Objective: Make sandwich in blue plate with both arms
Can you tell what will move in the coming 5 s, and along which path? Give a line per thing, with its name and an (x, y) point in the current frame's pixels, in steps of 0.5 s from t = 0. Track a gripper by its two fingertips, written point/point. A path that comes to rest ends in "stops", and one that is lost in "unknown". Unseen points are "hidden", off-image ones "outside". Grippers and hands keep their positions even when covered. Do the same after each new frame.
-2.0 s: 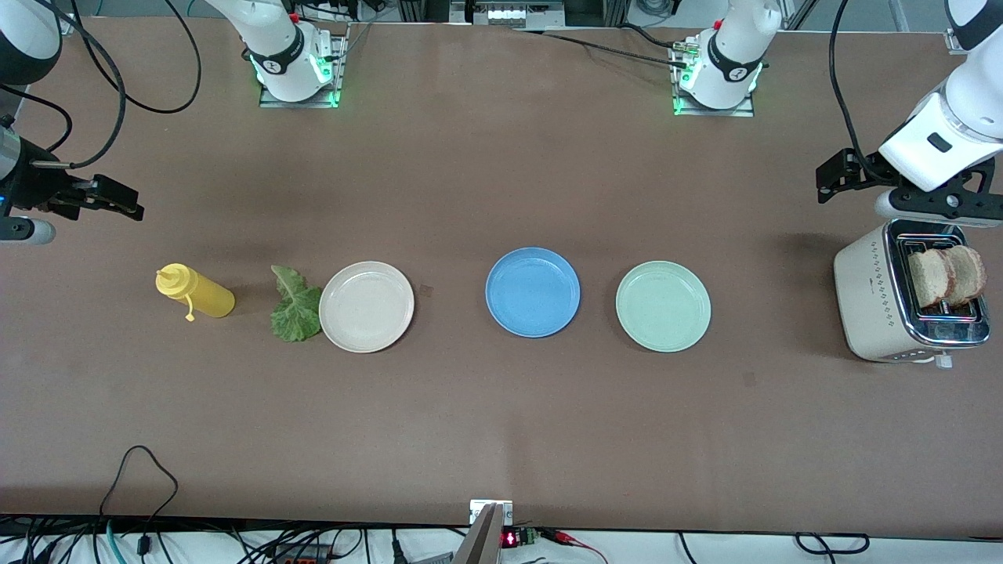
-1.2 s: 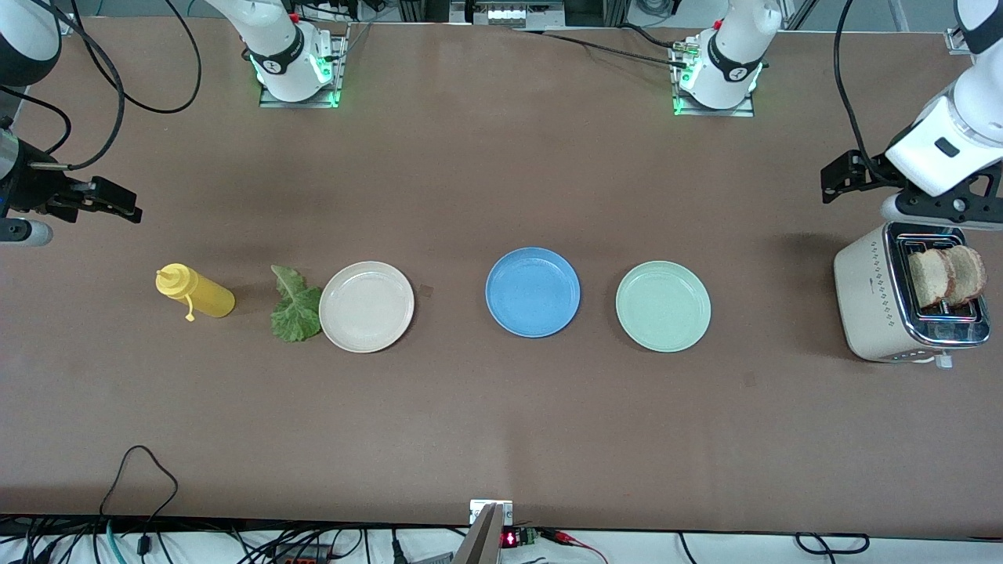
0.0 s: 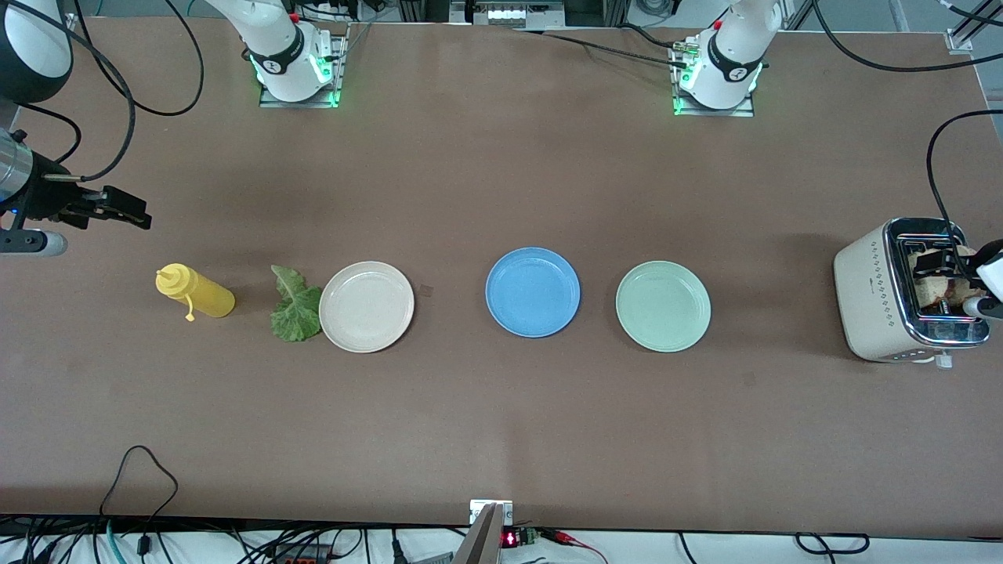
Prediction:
toast bread slice: (929, 279) (928, 276) (913, 275) (780, 254) (689, 256) (618, 269) (546, 282) (525, 289) stops
green lettuce leaf: (295, 306) (295, 306) (295, 306) (295, 306) (295, 306) (295, 307) (295, 308) (295, 313) (318, 324) (418, 312) (513, 287)
robot's left gripper: (918, 273)/(970, 283) (928, 277)/(944, 280) (948, 274)/(953, 275) (826, 239)/(830, 241) (631, 261)/(634, 263) (530, 277)/(532, 279) (535, 288)/(537, 290) (570, 292)/(588, 308) (657, 290)/(690, 321) (757, 315)/(801, 346) (808, 290)/(865, 322)
robot's right gripper: (87, 223)/(146, 224) (116, 227)/(172, 225) (177, 259)/(229, 254) (233, 288)/(280, 280) (251, 291)/(293, 281) (262, 301)/(302, 290) (267, 301)/(305, 291) (283, 299)/(293, 296) (279, 310)/(283, 308) (388, 302)/(391, 298) (478, 302)/(478, 298)

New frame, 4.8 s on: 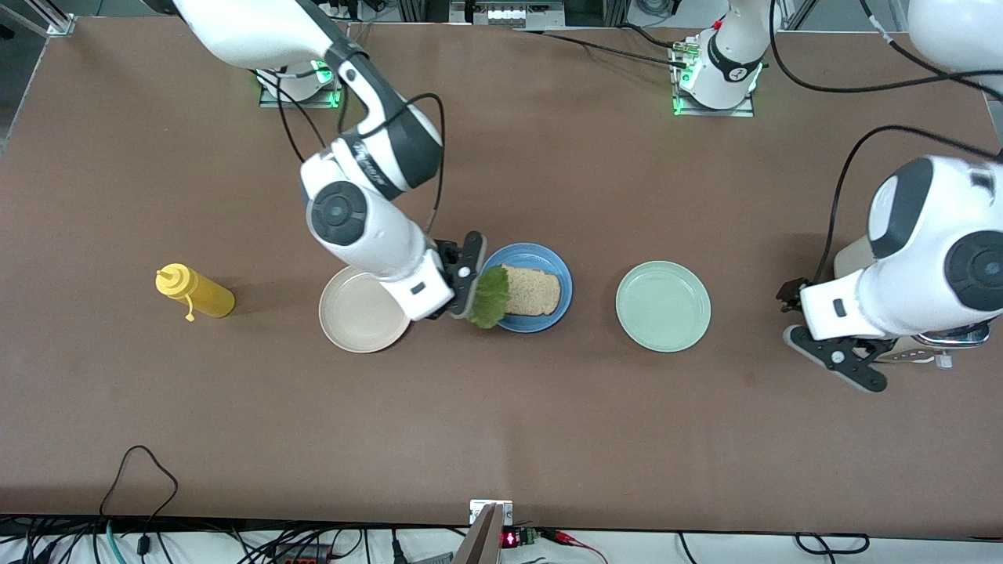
green lettuce leaf: (489, 296) (539, 277) (536, 283) (533, 289) stops
robot's left gripper: (786, 308)/(837, 339) (820, 263)/(884, 285) (847, 208)/(915, 219) (852, 199)/(920, 209) (860, 193)/(929, 202) stops
robot's right gripper: (453, 296)/(454, 292) (506, 286)/(505, 282) (513, 289)/(512, 286) (516, 293)/(515, 290) (515, 298)/(514, 285) (514, 302)/(513, 262) (467, 301)/(476, 254) (282, 328)/(323, 284) (129, 345)/(170, 303) (130, 305)/(148, 260) (145, 296)/(161, 252)

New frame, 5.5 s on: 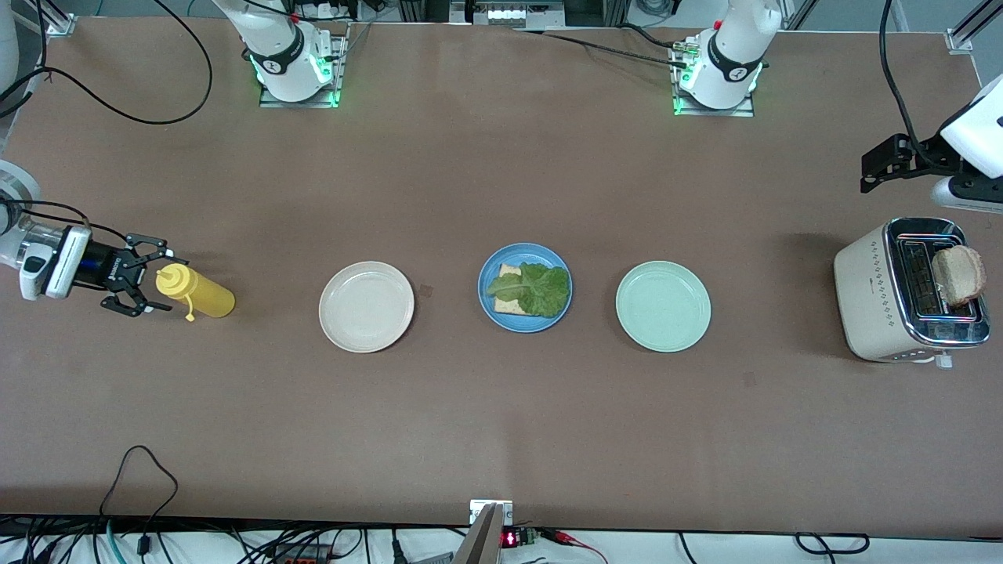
yellow mustard squeeze bottle: (196, 290) (197, 290) (197, 291) (203, 300) (259, 314) (356, 321) (420, 316) (448, 316) (450, 310) (449, 304) (363, 324)
robot's left gripper: (865, 187)/(934, 195) (866, 189)/(935, 197) (867, 189)/(936, 196) (867, 189)/(936, 197) (867, 189)/(936, 197) (862, 187)/(931, 196) (883, 190)/(952, 195) (880, 197)/(945, 200) (937, 224)/outside (956, 259)/outside (953, 273)/(992, 282)
robot's right gripper: (171, 307)/(187, 265) (188, 314)/(205, 273) (203, 312)/(217, 276) (210, 318)/(219, 289) (273, 334)/(282, 309) (357, 339)/(366, 315) (423, 338)/(425, 317) (454, 338)/(446, 321) (454, 329)/(444, 313) (459, 323)/(449, 307) (361, 345)/(370, 322)

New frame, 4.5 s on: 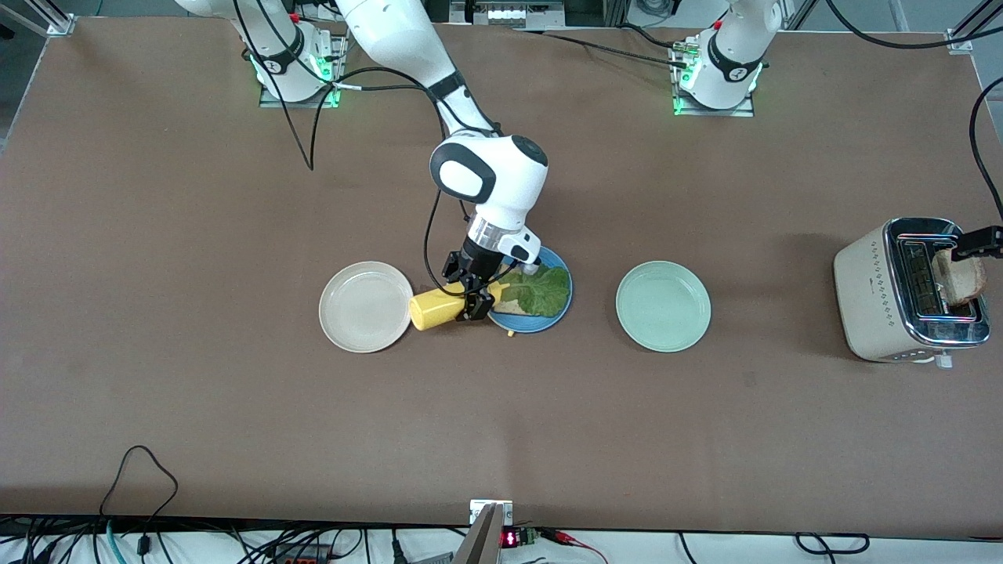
toast bread slice: (959, 276) (959, 276) (958, 276) (965, 262) (949, 244) (862, 218) (767, 209) (707, 221) (637, 241) (565, 257) (533, 273)
yellow mustard squeeze bottle: (454, 302) (371, 323) (251, 341) (225, 312) (203, 284) (196, 268) (210, 273) (194, 275) stops
robot's left gripper: (956, 257)/outside (954, 273)/(995, 282) (963, 277)/(970, 279) (989, 270)/(997, 272) (990, 235)/(999, 238) (887, 207)/(894, 212) (783, 204)/(789, 209) (725, 222)/(730, 226) (655, 249)/(658, 253) (587, 262)/(588, 265) (549, 273)/(551, 276)
robot's right gripper: (459, 323)/(449, 307) (370, 344)/(378, 322) (251, 355)/(270, 334) (200, 343)/(219, 326) (222, 296)/(229, 273) (213, 284)/(218, 262) (225, 289)/(231, 268) (211, 292)/(218, 270) (202, 295)/(213, 264) (140, 289)/(154, 248) (70, 284)/(95, 236)

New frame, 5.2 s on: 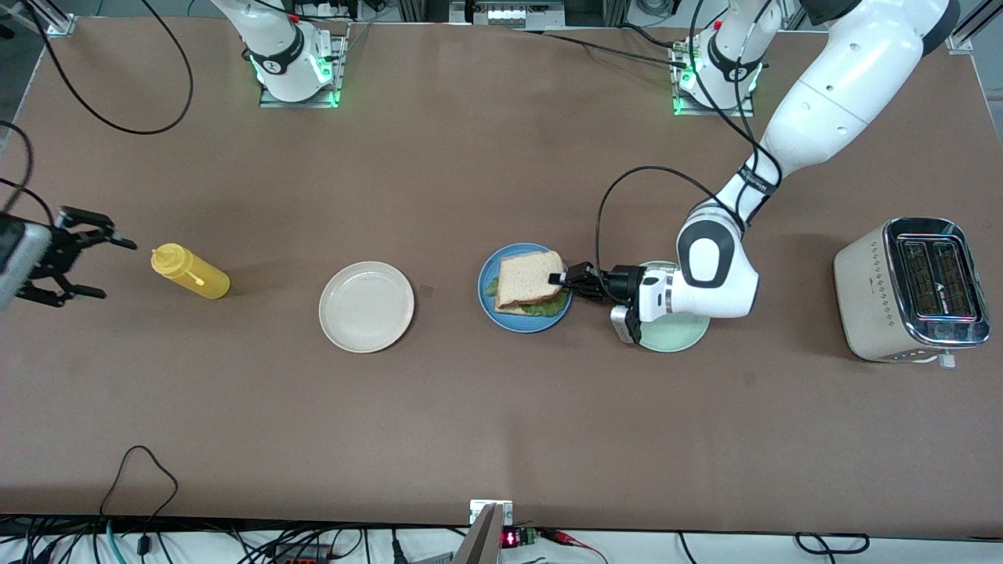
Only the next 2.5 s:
robot's left gripper: (550, 280)/(551, 282) (576, 287)/(589, 307) (665, 262)/(694, 292) (785, 221)/(837, 242) (847, 200)/(914, 211) (834, 184)/(899, 189)
robot's right gripper: (105, 294)/(134, 249) (162, 307)/(206, 284) (127, 255)/(184, 253) (20, 213)/(81, 220) (39, 205)/(100, 211) (54, 170)/(111, 175)

